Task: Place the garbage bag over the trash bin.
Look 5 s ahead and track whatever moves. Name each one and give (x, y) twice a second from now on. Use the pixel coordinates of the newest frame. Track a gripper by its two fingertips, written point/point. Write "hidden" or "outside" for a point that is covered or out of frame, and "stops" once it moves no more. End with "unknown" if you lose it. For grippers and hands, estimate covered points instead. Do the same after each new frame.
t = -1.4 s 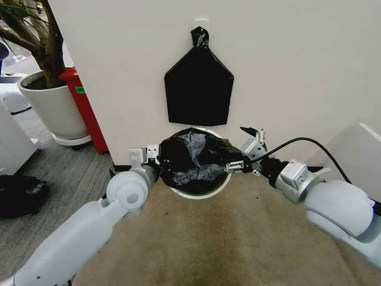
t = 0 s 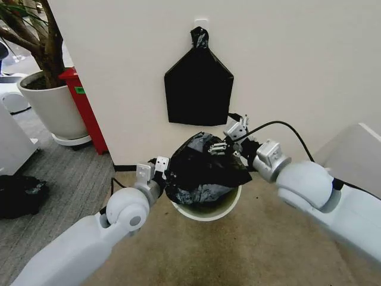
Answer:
black garbage bag: (205, 169) (204, 170) (202, 171) (204, 173) (203, 169) (200, 164) (196, 159) (194, 156) (193, 154) (196, 153) (199, 152)
white trash bin: (204, 182) (203, 188) (202, 192) (206, 191) (208, 186) (205, 180) (202, 174) (199, 170) (199, 169) (199, 166) (200, 164)
robot's left gripper: (176, 166)/(176, 166) (176, 169)/(176, 169) (174, 170)/(174, 170) (181, 167)/(181, 167) (181, 163)/(181, 163) (179, 163)/(179, 163) (175, 157)/(175, 157) (173, 154)/(173, 154) (173, 154)/(173, 154) (172, 152)/(173, 152) (171, 150)/(171, 150)
robot's right gripper: (223, 116)/(202, 137) (229, 113)/(207, 129) (228, 130)/(209, 135) (231, 147)/(214, 143) (240, 149)/(224, 141) (240, 145)/(224, 134) (239, 139)/(221, 128) (233, 143)/(221, 134) (223, 139)/(220, 136) (226, 137)/(226, 137) (244, 146)/(244, 146)

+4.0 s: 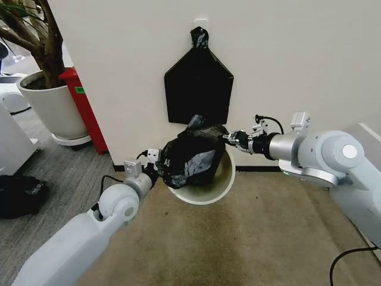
black garbage bag: (193, 154) (196, 153) (199, 152) (201, 151) (201, 147) (199, 142) (200, 141) (203, 143) (206, 142) (207, 141) (204, 144)
white trash bin: (199, 169) (199, 166) (200, 164) (200, 161) (198, 157) (197, 153) (197, 151) (200, 152) (202, 153) (204, 152) (206, 150)
robot's left gripper: (173, 154)/(173, 154) (172, 152)/(173, 152) (171, 150)/(171, 150) (172, 149)/(172, 149) (171, 147)/(171, 147) (170, 144)/(170, 144) (170, 142)/(170, 142) (173, 136)/(173, 136) (175, 135)/(175, 135) stops
robot's right gripper: (223, 139)/(220, 136) (226, 137)/(226, 137) (244, 146)/(244, 146) (245, 155)/(245, 155) (255, 149)/(252, 147) (259, 153)/(249, 141) (252, 135)/(230, 130) (220, 148)/(202, 166) (213, 156)/(205, 164) (210, 163)/(210, 163) (205, 192)/(205, 192)

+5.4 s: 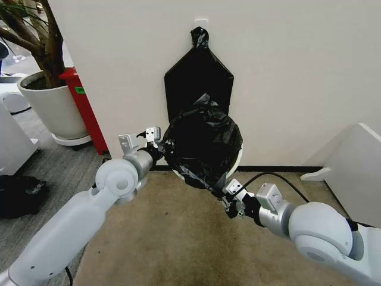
black garbage bag: (202, 143) (200, 141) (197, 139) (194, 137) (190, 137) (192, 145) (197, 143) (201, 144) (202, 144) (203, 146) (204, 149)
white trash bin: (204, 148) (204, 145) (203, 142) (202, 138) (198, 139) (198, 148) (203, 147) (206, 148) (207, 148) (206, 150) (204, 151)
robot's right gripper: (213, 194)/(213, 194) (207, 197)/(206, 197) (206, 201)/(206, 201) (217, 196)/(217, 196) (246, 182)/(238, 185) (246, 139)/(225, 139) (229, 150)/(206, 145) (230, 149)/(208, 143) (226, 147)/(213, 143) (223, 143)/(222, 143) (236, 141)/(236, 141)

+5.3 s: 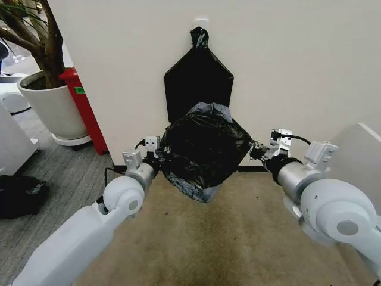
black garbage bag: (204, 151) (205, 150) (203, 148) (204, 148) (200, 150) (197, 152) (198, 156) (201, 161) (203, 165) (206, 168) (211, 172)
robot's left gripper: (171, 140)/(171, 140) (171, 142)/(171, 142) (169, 139)/(169, 139) (172, 139)/(172, 139) (171, 139)/(171, 139) (167, 142)/(167, 142) (171, 143)/(171, 143) (173, 141)/(173, 141) (175, 143)/(175, 143) (178, 145)/(178, 145) (182, 148)/(183, 148)
robot's right gripper: (247, 139)/(247, 139) (249, 142)/(249, 142) (241, 150)/(241, 150) (246, 145)/(246, 145) (252, 140)/(243, 143) (260, 140)/(241, 136) (259, 125)/(243, 121) (246, 139)/(230, 141) (249, 128)/(231, 130) (256, 124)/(239, 123) (255, 130)/(238, 129)

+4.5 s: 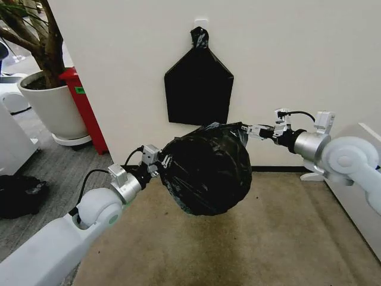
black garbage bag: (206, 168) (211, 172) (207, 165) (201, 160) (193, 148) (194, 142) (195, 141) (197, 141) stops
robot's left gripper: (178, 145)/(178, 145) (182, 148)/(183, 148) (178, 147)/(178, 147) (171, 145)/(171, 145) (164, 149)/(164, 149) (169, 156)/(169, 156) (172, 158)/(172, 158) (173, 159)/(174, 159) stops
robot's right gripper: (256, 124)/(239, 123) (255, 130)/(238, 129) (259, 131)/(242, 130) (262, 132)/(246, 125) (264, 168)/(249, 161) (244, 187)/(232, 168) (231, 180)/(226, 159) (226, 172)/(222, 152) (225, 171)/(221, 153) (223, 164)/(220, 155) (222, 161)/(222, 161)

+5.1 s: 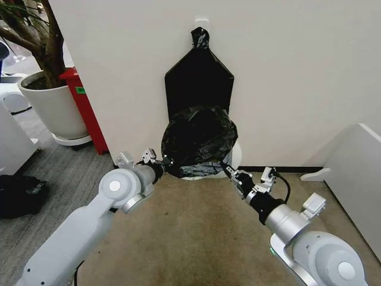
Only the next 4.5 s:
black garbage bag: (199, 142) (200, 143) (200, 143) (203, 145) (206, 146) (205, 144) (206, 143) (208, 144) (205, 148) (202, 153)
white trash bin: (203, 147) (204, 145) (204, 142) (207, 144) (210, 146) (209, 143) (210, 141) (213, 142) (210, 147) (205, 152)
robot's left gripper: (176, 160)/(176, 159) (176, 157)/(176, 157) (177, 154)/(177, 154) (180, 154)/(180, 154) (181, 159)/(181, 159) (178, 154)/(178, 154) (180, 153)/(180, 153) (185, 157)/(185, 157) (184, 158)/(184, 158) (172, 169)/(172, 169)
robot's right gripper: (222, 162)/(222, 162) (221, 168)/(221, 167) (219, 183)/(219, 183) (219, 187)/(219, 187) (227, 185)/(227, 185) (230, 196)/(227, 194) (242, 199)/(229, 192) (243, 195)/(228, 184) (233, 195)/(218, 186) (269, 171)/(245, 167)

